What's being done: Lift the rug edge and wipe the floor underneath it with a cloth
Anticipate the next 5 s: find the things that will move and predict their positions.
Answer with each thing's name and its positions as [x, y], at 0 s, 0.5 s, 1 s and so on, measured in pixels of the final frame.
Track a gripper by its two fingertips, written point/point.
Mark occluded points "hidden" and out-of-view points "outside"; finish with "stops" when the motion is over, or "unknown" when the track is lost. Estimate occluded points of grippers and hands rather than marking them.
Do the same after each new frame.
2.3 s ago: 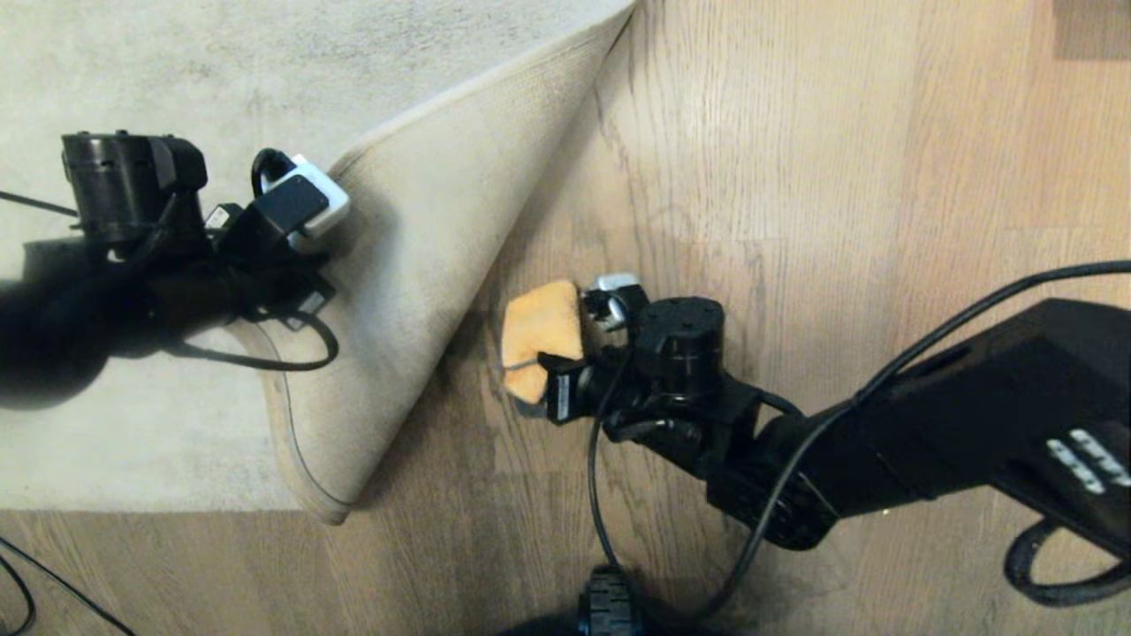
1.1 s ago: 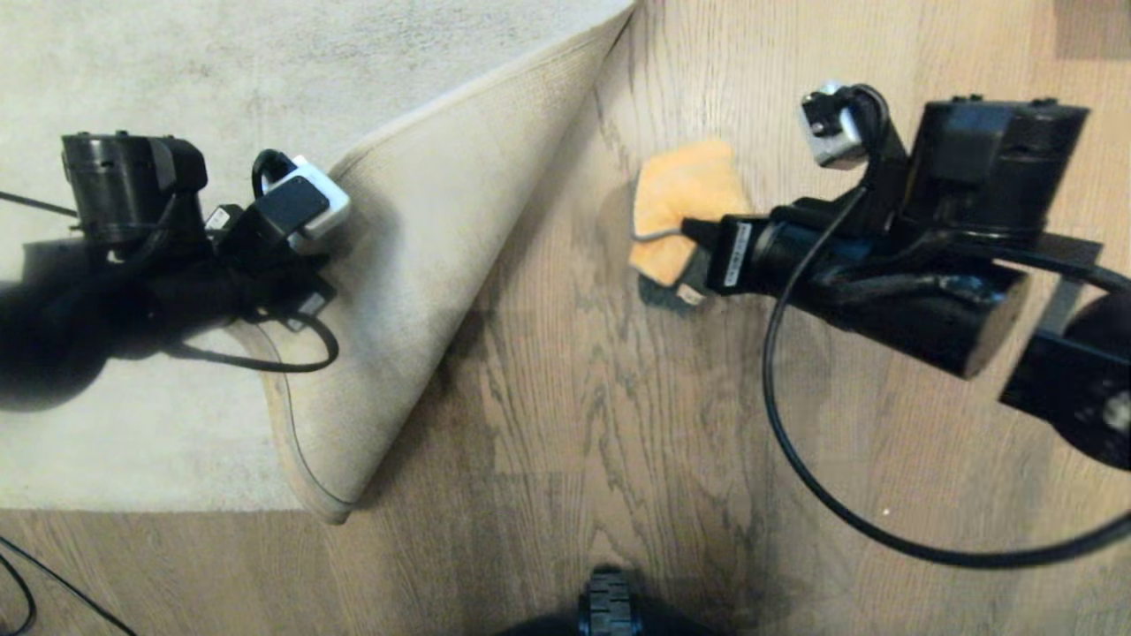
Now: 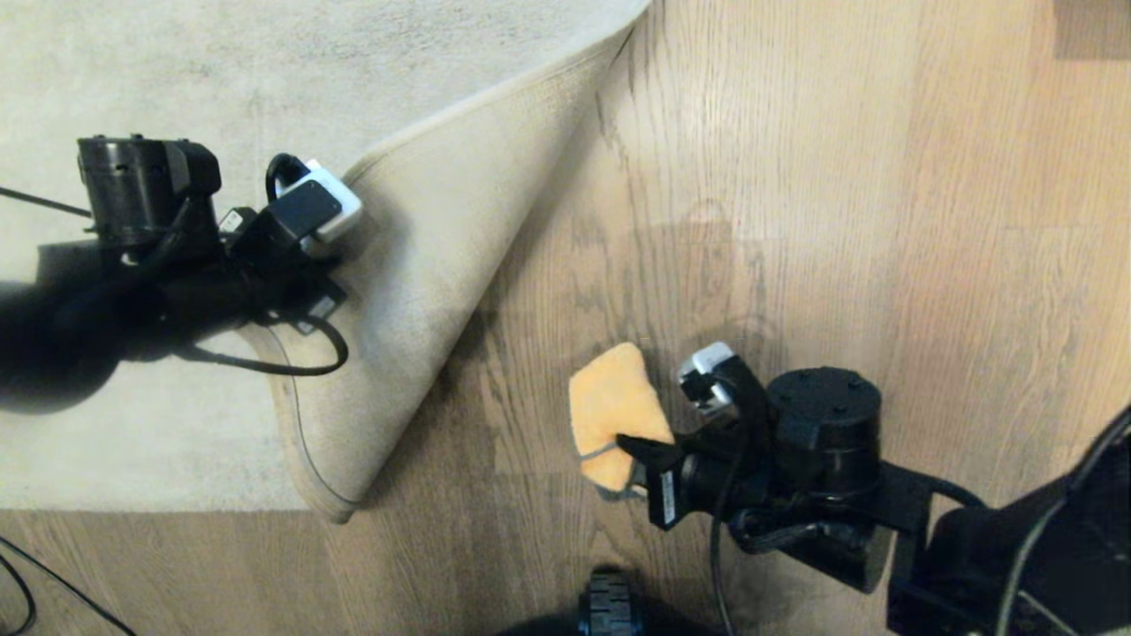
orange cloth: [619, 419] [541, 374] [554, 306] [602, 300] [654, 334] [624, 343] [563, 344] [537, 325] [590, 239] [664, 175] [815, 164]
robot's right gripper: [624, 428]/[628, 426] [533, 389]/[537, 387] [555, 313]/[559, 312] [603, 266]/[607, 265] [665, 326]/[669, 324] [627, 418]/[631, 416] [537, 398]/[541, 396] [544, 330]/[548, 329] [605, 242]/[608, 242] [671, 169]/[675, 169] [820, 162]/[825, 163]

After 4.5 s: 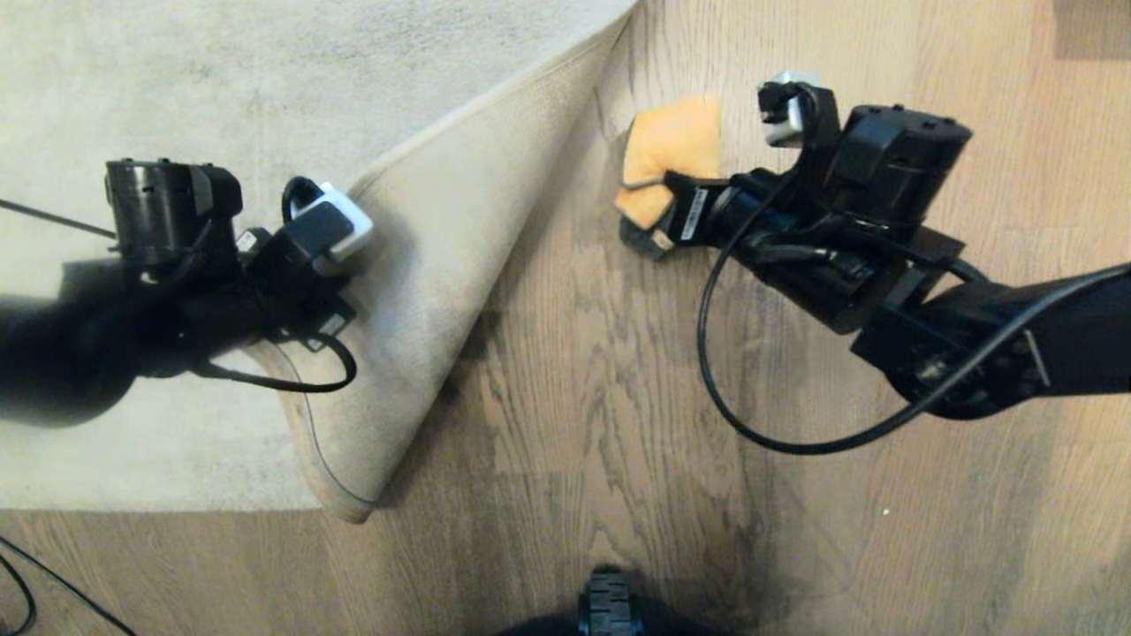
orange cloth: [670, 171] [826, 163] [984, 212] [1076, 328] [1121, 453] [1115, 551] [1111, 596] stops
robot's left gripper: [340, 281]/[346, 285] [342, 280]/[348, 285] [347, 280]/[352, 285] [355, 281]/[360, 286] [356, 287]/[361, 292] [358, 291]/[363, 296] [364, 290]/[369, 295] [365, 300]/[370, 305] [359, 277]/[365, 282] [339, 251]/[346, 257] [343, 249]/[349, 255]
robot's right gripper: [677, 167]/[682, 168] [832, 162]/[837, 162] [992, 213]/[998, 214] outside outside outside outside stops

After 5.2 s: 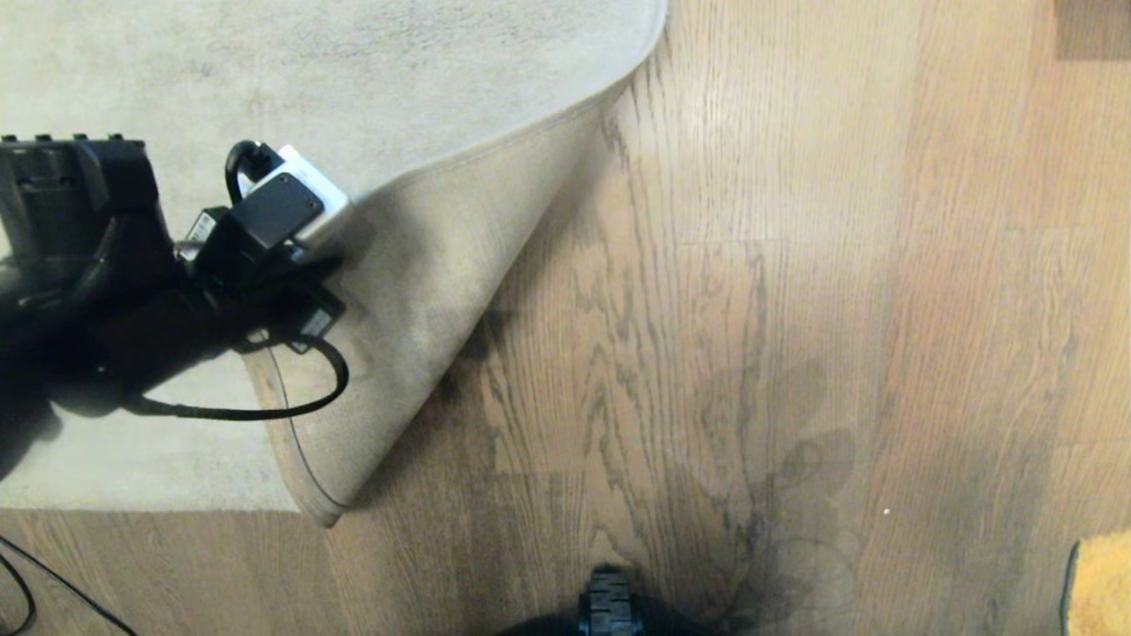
light grey rug: [272, 226] [275, 226] [285, 226] [286, 226] [288, 226] [293, 229] [329, 256] stops
robot's left gripper: [341, 249]/[348, 255] [342, 253]/[349, 258] [333, 233]/[390, 271] [321, 214]/[411, 255] [290, 219]/[398, 253] [268, 230]/[384, 267] [239, 209]/[364, 241] [247, 226]/[358, 257] [344, 261]/[356, 266] [463, 298]/[466, 300] [558, 391]/[560, 393]

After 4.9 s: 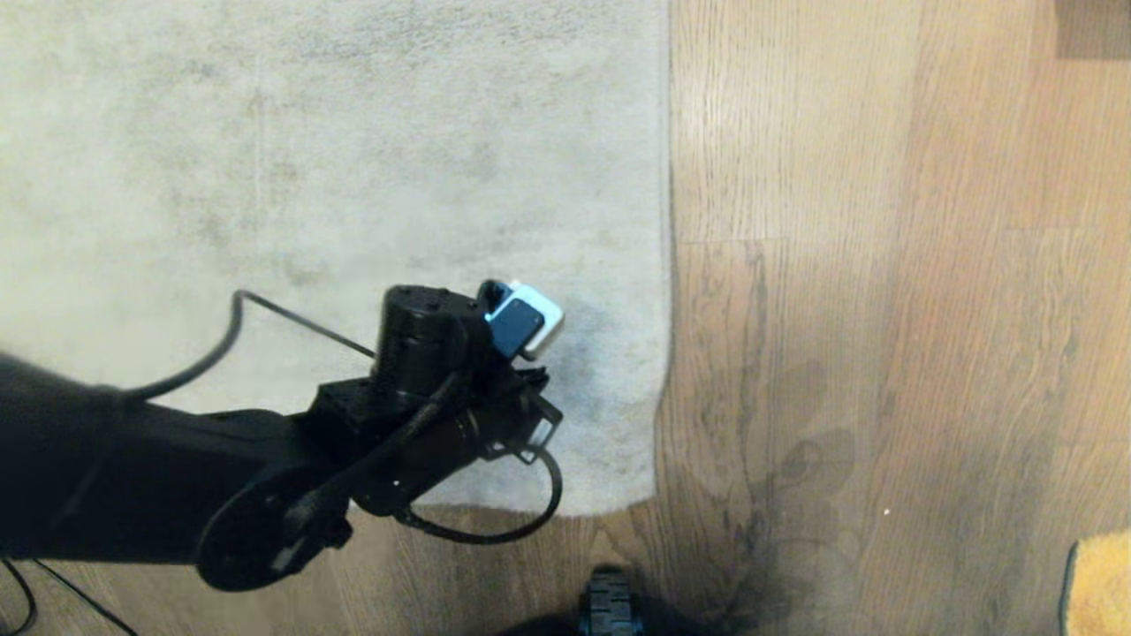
robot's left gripper: [552, 378]/[554, 379] [594, 480]/[596, 482] [583, 519]/[584, 521] [573, 493]/[574, 495] [595, 460]/[596, 461] [601, 443]/[602, 444] [619, 383]/[621, 384] [631, 373]/[633, 374] [610, 356]/[612, 357] [529, 370]/[531, 371] [375, 441]/[378, 443]

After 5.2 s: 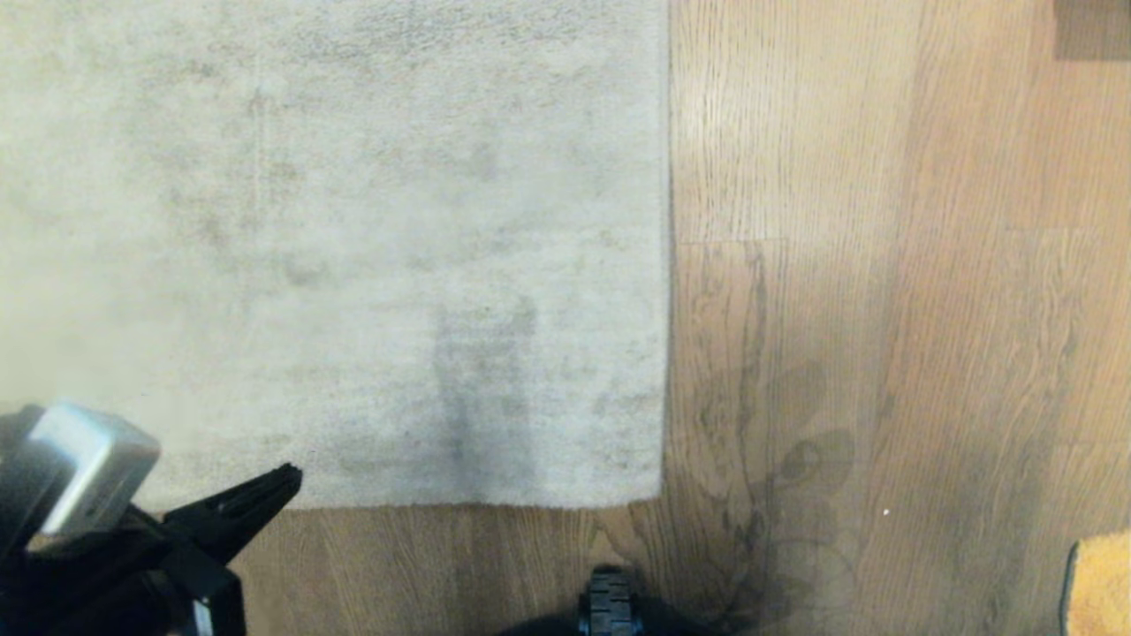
robot's left gripper: [306, 471]/[309, 473] [151, 563]/[154, 563] [116, 628]/[120, 629] outside outside stops

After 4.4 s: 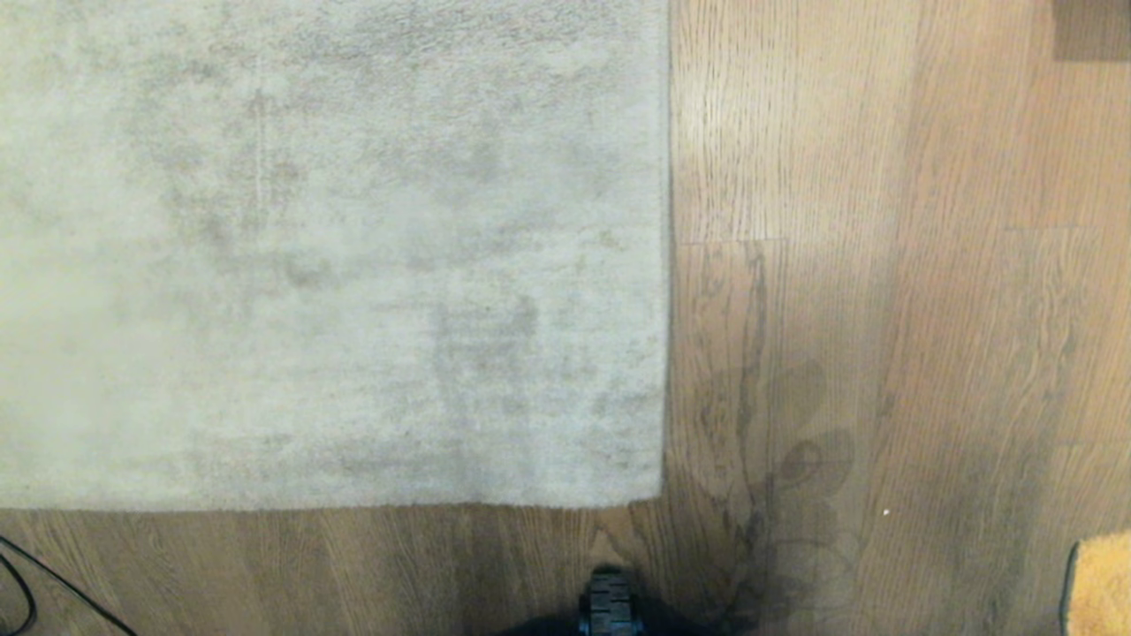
light grey rug: [332, 254] [323, 254] [301, 254] [261, 254] [239, 254] stops
orange cloth: [1112, 597] [1112, 597] [1112, 597] [1112, 597] [1112, 597] [1112, 597] [1112, 597] [1112, 597] [1112, 597] [1108, 595] [1100, 563]

